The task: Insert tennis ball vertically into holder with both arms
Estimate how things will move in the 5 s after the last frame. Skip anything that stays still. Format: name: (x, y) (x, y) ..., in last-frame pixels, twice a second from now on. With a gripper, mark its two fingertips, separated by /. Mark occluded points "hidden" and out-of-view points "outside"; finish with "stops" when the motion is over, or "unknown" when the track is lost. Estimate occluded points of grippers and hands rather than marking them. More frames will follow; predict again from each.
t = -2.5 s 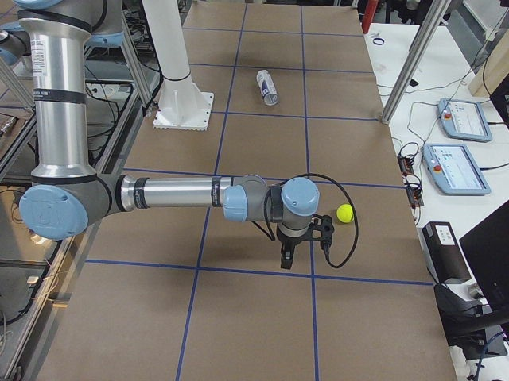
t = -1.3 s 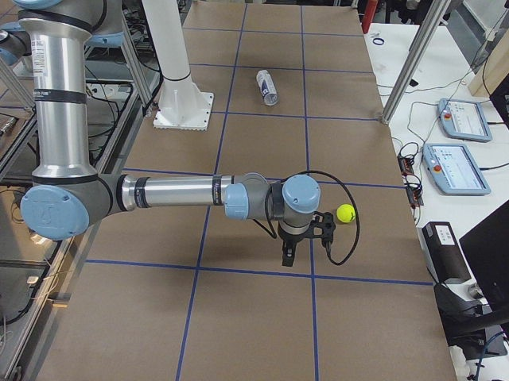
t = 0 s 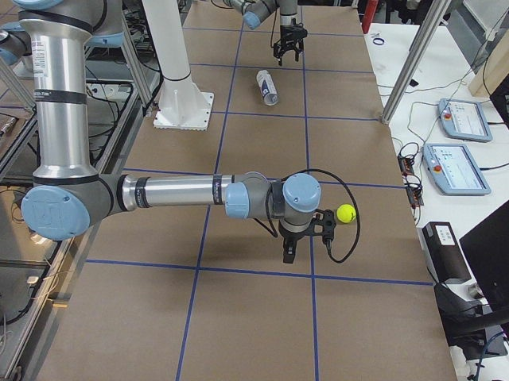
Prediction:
clear tennis ball can: (267, 87) (267, 87) (267, 87) (267, 87) (267, 87) (267, 87) (267, 87) (267, 87) (267, 87) (272, 81) (282, 69)
robot's left gripper: (295, 63)/(280, 67) (285, 78)/(269, 82) (284, 87)/(268, 92) (282, 92)/(266, 96) (279, 95)/(263, 99) (278, 96)/(262, 100) (277, 98)/(262, 102) (277, 98)/(262, 102) (277, 99)/(261, 103) (276, 99)/(263, 102) (289, 81)/(276, 86)

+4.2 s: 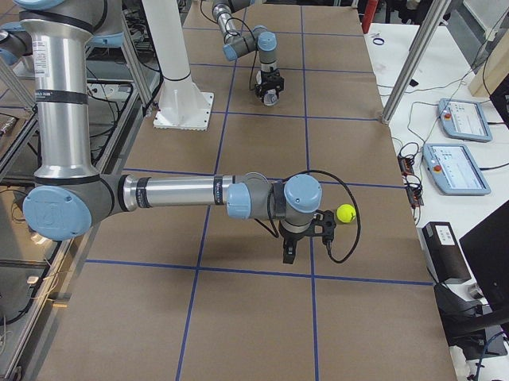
clear tennis ball can: (267, 87) (277, 75) (287, 63) (295, 63) (302, 64) (308, 66) (306, 73) (303, 80) (300, 86) (297, 89) (295, 92)
robot's left gripper: (276, 100)/(262, 103) (281, 93)/(268, 97) (299, 67)/(287, 74) (315, 45)/(305, 51) (323, 35)/(315, 41) (317, 49)/(310, 55) (311, 56)/(304, 62) (303, 65)/(297, 71) (307, 68)/(301, 74) (305, 72)/(300, 79) (302, 75)/(296, 82)
robot's right gripper: (289, 230)/(287, 257) (291, 228)/(290, 255) (293, 226)/(292, 253) (295, 224)/(294, 251) (296, 223)/(295, 251) (296, 222)/(296, 249) stops

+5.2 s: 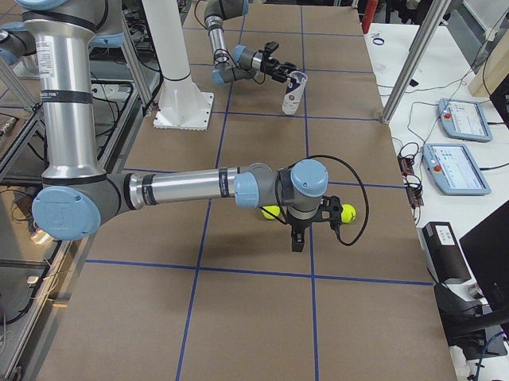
robot's left gripper: (301, 76)/(296, 83) (301, 76)/(295, 83) (301, 74)/(293, 83) (303, 63)/(295, 71) (297, 46)/(287, 56) (287, 51)/(275, 60) (276, 61)/(265, 69) (275, 79)/(268, 86) stops
robot's right gripper: (295, 220)/(296, 247) (295, 220)/(295, 247) (295, 220)/(295, 247) (295, 220)/(295, 247) (299, 215)/(300, 241) (305, 211)/(307, 237) (302, 215)/(303, 241) (302, 213)/(301, 238) (293, 196)/(291, 218) (279, 196)/(278, 217) (272, 202)/(271, 222)

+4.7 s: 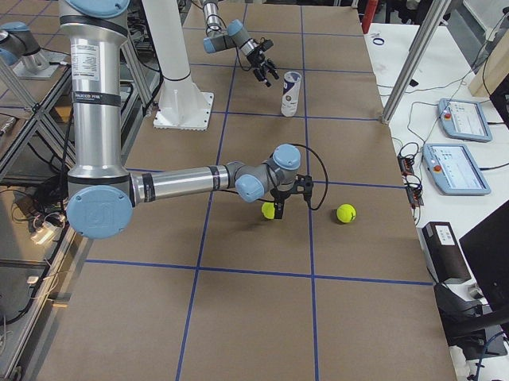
yellow tennis ball: (270, 210) (270, 211) (273, 207) (283, 192) (292, 177) (300, 150) (303, 133) (304, 123) (304, 114) (303, 105) (302, 96)
robot's left gripper: (277, 81)/(270, 88) (277, 81)/(270, 88) (278, 81)/(270, 89) (278, 82)/(270, 89) (279, 86)/(272, 94) (284, 89)/(277, 97) (286, 89)/(278, 98) (288, 93)/(280, 102) (291, 94)/(284, 104) (295, 95)/(287, 105) (295, 96)/(288, 106)
robot's right gripper: (276, 198)/(275, 219) (271, 202)/(271, 222) (269, 204)/(270, 221) (276, 194)/(277, 209) (290, 171)/(291, 186) (298, 142)/(299, 156) (302, 127)/(303, 142) (302, 118)/(303, 132) (303, 107)/(303, 121) (301, 99)/(301, 113) (299, 89)/(299, 103)

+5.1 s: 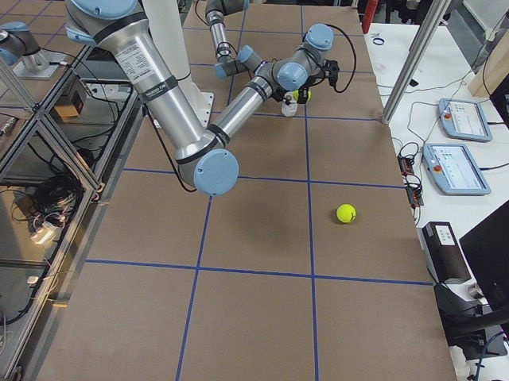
yellow tennis ball: (301, 94) (301, 84) (301, 74) (300, 66) (299, 69) (297, 83) (295, 97) (293, 108) stops
robot's right gripper: (299, 85)/(299, 99) (300, 67)/(299, 81) (302, 60)/(301, 72) (298, 63)/(298, 75) (297, 66)/(297, 78) (297, 63)/(296, 79) (299, 59)/(297, 76) (308, 60)/(306, 78) (314, 69)/(312, 86) (333, 107)/(337, 125) (349, 158)/(360, 176)

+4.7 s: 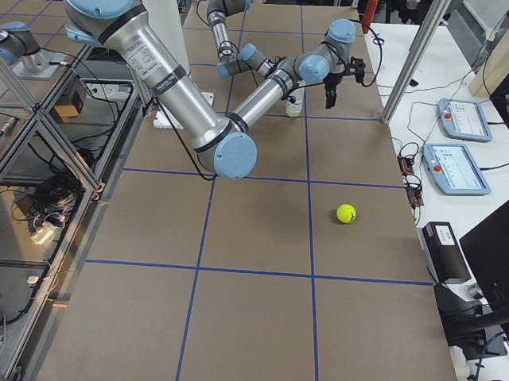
yellow tennis ball: (346, 213) (346, 213) (346, 213) (346, 213) (346, 213) (346, 205) (348, 164) (350, 124) (332, 75) (319, 67) (308, 69)
robot's right gripper: (341, 125)/(347, 143) (347, 171)/(360, 190) (341, 195)/(355, 212) (336, 201)/(351, 217) (335, 207)/(350, 223) (339, 208)/(352, 221) (351, 187)/(361, 198) (349, 122)/(353, 135) (328, 62)/(327, 75) (310, 49)/(308, 62) (304, 61)/(303, 73)

